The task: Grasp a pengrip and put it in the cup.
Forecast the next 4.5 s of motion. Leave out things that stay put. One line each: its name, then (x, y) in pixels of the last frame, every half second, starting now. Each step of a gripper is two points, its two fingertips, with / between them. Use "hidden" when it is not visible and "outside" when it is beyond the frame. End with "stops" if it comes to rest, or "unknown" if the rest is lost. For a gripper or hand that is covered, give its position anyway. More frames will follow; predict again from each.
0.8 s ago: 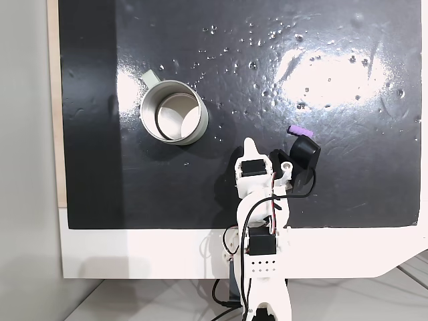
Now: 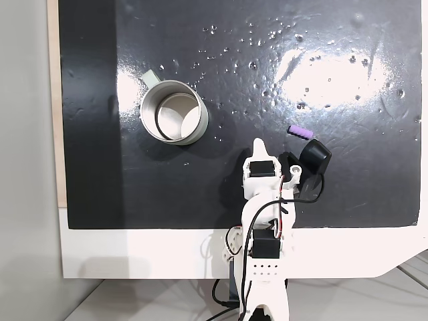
gripper: (265, 141)/(265, 141) (286, 134)/(286, 132) (304, 131)/(309, 117) (304, 139)/(309, 121) (306, 140)/(309, 127) (304, 140)/(304, 139) (263, 118)/(263, 117) (215, 99)/(215, 99) (182, 109)/(182, 109) (181, 109)/(171, 83)

